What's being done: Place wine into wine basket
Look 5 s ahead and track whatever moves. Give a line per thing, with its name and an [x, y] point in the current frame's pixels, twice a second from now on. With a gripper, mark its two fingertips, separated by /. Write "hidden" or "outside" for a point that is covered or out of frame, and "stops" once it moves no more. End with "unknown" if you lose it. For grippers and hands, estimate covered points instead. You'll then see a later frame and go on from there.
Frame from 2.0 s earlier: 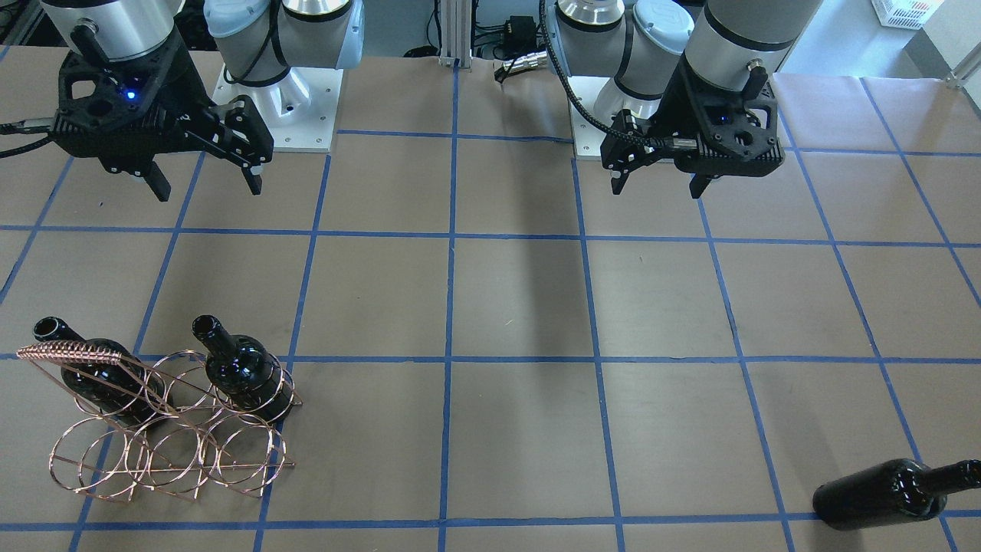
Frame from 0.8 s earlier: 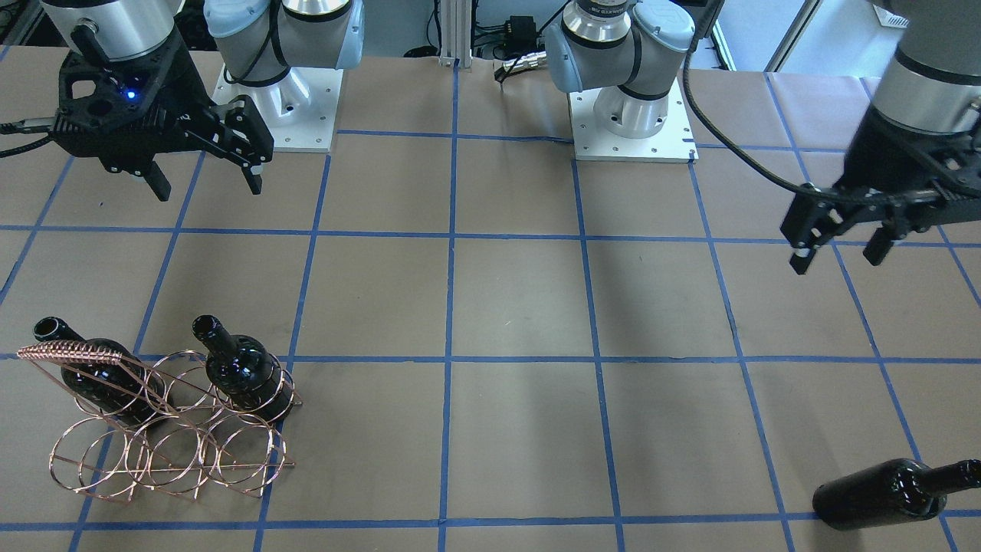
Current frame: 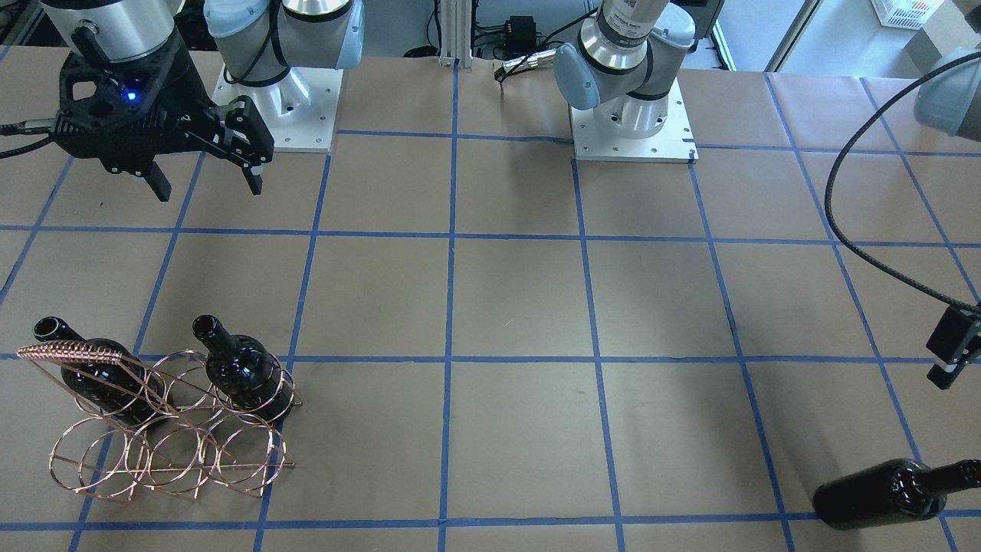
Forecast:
dark wine bottle: [888, 492] [888, 492] [888, 492] [888, 492] [888, 492] [888, 492] [888, 492] [887, 491] [886, 489] [837, 461] [757, 421]
robot's left gripper: outside/[936, 383] [967, 411]/[917, 419] [960, 441]/[905, 446] [978, 457]/[921, 462] outside/[928, 479] outside/[932, 487] [979, 486]/[932, 490] [965, 490]/[940, 492] [963, 486]/[939, 488] [945, 463]/[919, 465] [825, 407]/[798, 409]

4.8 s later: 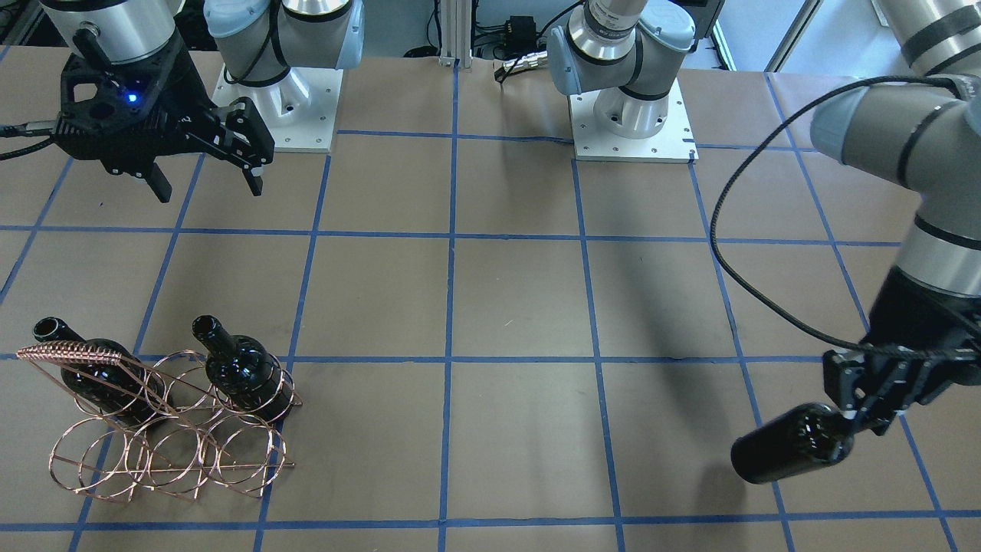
dark wine bottle: [800, 440] [690, 392] [579, 344] [539, 328] [524, 324] stops
robot's left gripper: [878, 432]/[851, 434] [736, 363]/[709, 363] [607, 309]/[581, 308] [563, 301]/[538, 301] [544, 299]/[519, 299] [535, 298]/[510, 298] [539, 300]/[515, 300] stops

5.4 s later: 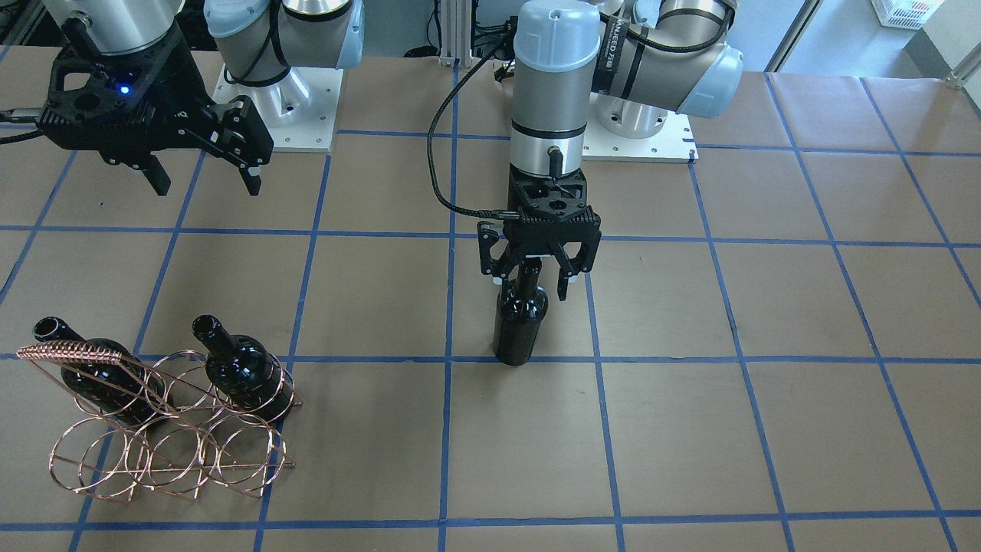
dark wine bottle: [520, 317] [520, 317] [520, 317] [520, 317] [520, 317] [520, 317] [520, 317] [520, 317] [520, 317] [522, 317] [488, 307]
robot's left gripper: [558, 296]/[507, 297] [580, 271]/[511, 275] [664, 225]/[590, 232] [717, 178]/[644, 183] [734, 170]/[659, 171] [749, 183]/[670, 181] [748, 190]/[669, 187] [748, 186]/[669, 183] stops
robot's right gripper: [255, 190]/[170, 189] [313, 205]/[230, 198] [372, 227]/[293, 214] [433, 253]/[356, 238] [488, 277]/[413, 257] [533, 289]/[463, 269] [552, 292]/[486, 274] [551, 287]/[492, 272] [543, 286]/[499, 275] [538, 285]/[514, 279] [535, 280]/[511, 275]

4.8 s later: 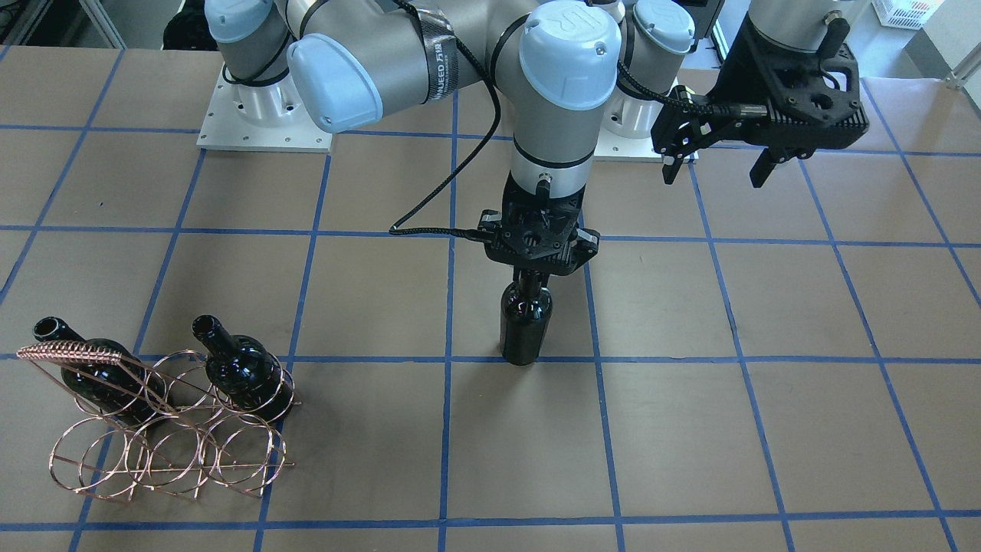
dark wine bottle: [526, 317] [429, 290] [332, 262] [244, 244] [202, 271] [159, 298] [137, 325] [151, 348] [153, 354] stops
robot's right gripper: [539, 283]/[516, 278] [500, 266]/[474, 261] [367, 217]/[338, 213] [223, 182]/[190, 179] [139, 201]/[102, 199] [101, 234]/[63, 233] [94, 265]/[55, 265] [115, 297]/[79, 299] [120, 311]/[84, 313] [106, 306]/[69, 308] [115, 314]/[80, 317]

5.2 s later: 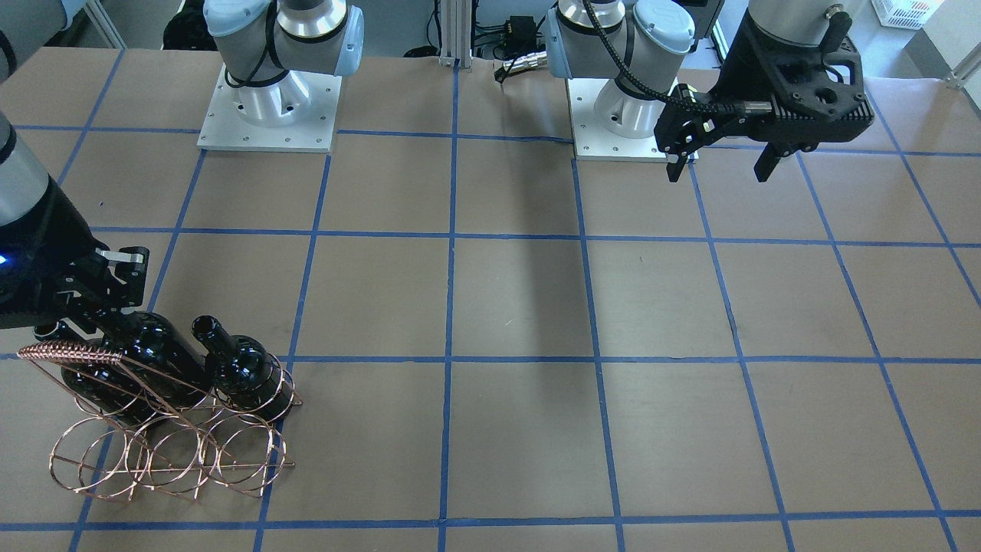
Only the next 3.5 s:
robot's right gripper: [123, 318]/[89, 321] [142, 328]/[109, 333] [155, 348]/[125, 353] [165, 348]/[119, 354] [161, 288]/[65, 298] [200, 170]/[104, 171] [275, 144]/[187, 142] [279, 145]/[190, 142]

